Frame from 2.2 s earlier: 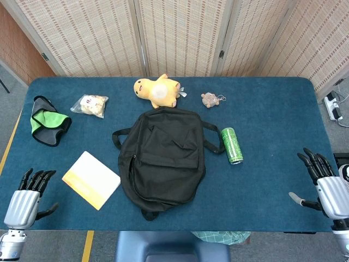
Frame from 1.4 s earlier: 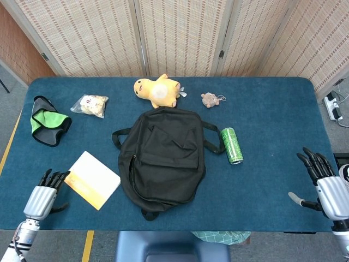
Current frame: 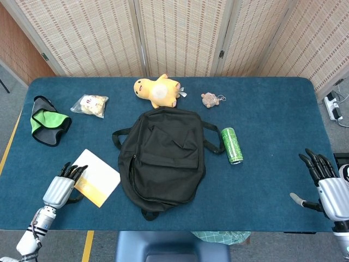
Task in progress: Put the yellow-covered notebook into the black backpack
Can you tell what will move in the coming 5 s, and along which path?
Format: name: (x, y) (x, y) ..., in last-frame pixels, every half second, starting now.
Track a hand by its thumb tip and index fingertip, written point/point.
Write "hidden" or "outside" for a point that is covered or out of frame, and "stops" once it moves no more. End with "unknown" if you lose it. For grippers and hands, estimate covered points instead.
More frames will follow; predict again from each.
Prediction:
white and yellow notebook: (92, 179) (92, 177) (94, 175) (96, 173) (97, 171) (95, 168) (95, 166) (94, 167) (92, 170) (91, 169) (106, 177)
left robot hand: (84, 195)/(88, 165) (85, 192)/(89, 163) (89, 191)/(93, 164) (92, 189)/(97, 165) (95, 187)/(101, 165) (97, 184)/(101, 165) (96, 181)/(97, 170) (94, 181)/(93, 173) (89, 183)/(88, 175) (87, 188)/(87, 182) (99, 196)/(100, 191)
right robot hand: (290, 194)/(299, 154) (291, 194)/(299, 154) (292, 195)/(302, 155) (294, 195)/(304, 156) (296, 195)/(306, 156) (295, 195)/(306, 156) (295, 195)/(305, 156) (293, 195)/(303, 156) (287, 196)/(294, 157) (262, 200)/(261, 163) (214, 209)/(200, 180)

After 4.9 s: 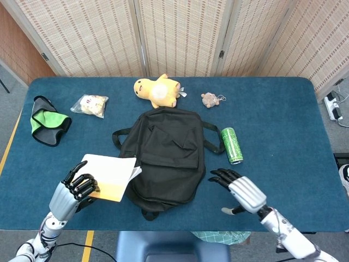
white and yellow notebook: (105, 177) (108, 179) (109, 179) (110, 179) (114, 184) (124, 193) (140, 194) (147, 191) (150, 184) (151, 175) (156, 172)
left robot hand: (98, 195)/(99, 191) (101, 198)/(102, 192) (101, 198)/(103, 193) (102, 198)/(103, 193) (106, 203)/(107, 197) (112, 212)/(115, 206) (128, 211)/(132, 206) (138, 209)/(143, 204) (145, 202)/(149, 196) (150, 194)/(154, 188) (162, 192)/(166, 186)
right robot hand: (222, 210)/(208, 180) (187, 207)/(173, 181) (176, 202)/(162, 177) (174, 194)/(164, 175) (171, 184)/(165, 170) (166, 165)/(166, 156) (150, 155)/(153, 144) (144, 152)/(147, 142) (143, 152)/(146, 142) (143, 154)/(144, 143) (139, 159)/(139, 148)

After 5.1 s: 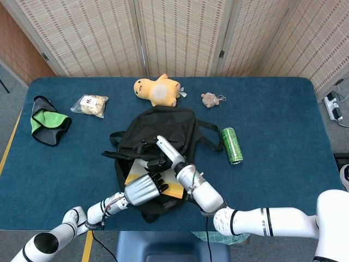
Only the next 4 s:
white and yellow notebook: (158, 172) (160, 166) (156, 160) (157, 160) (158, 160) (158, 160) hidden hidden hidden
left robot hand: (164, 192)/(168, 186) (163, 176)/(166, 169) (155, 166)/(156, 158) (150, 169)/(146, 152) (141, 175)/(142, 152) (121, 194)/(127, 170) (93, 193)/(91, 176) (71, 187)/(69, 168) (51, 190)/(45, 166)
right robot hand: (139, 160)/(139, 148) (137, 164)/(137, 152) (137, 168)/(136, 156) (139, 159)/(140, 147) (143, 151)/(145, 140) (148, 148)/(150, 138) (146, 179)/(148, 143) (191, 172)/(188, 141) (266, 179)/(270, 144)

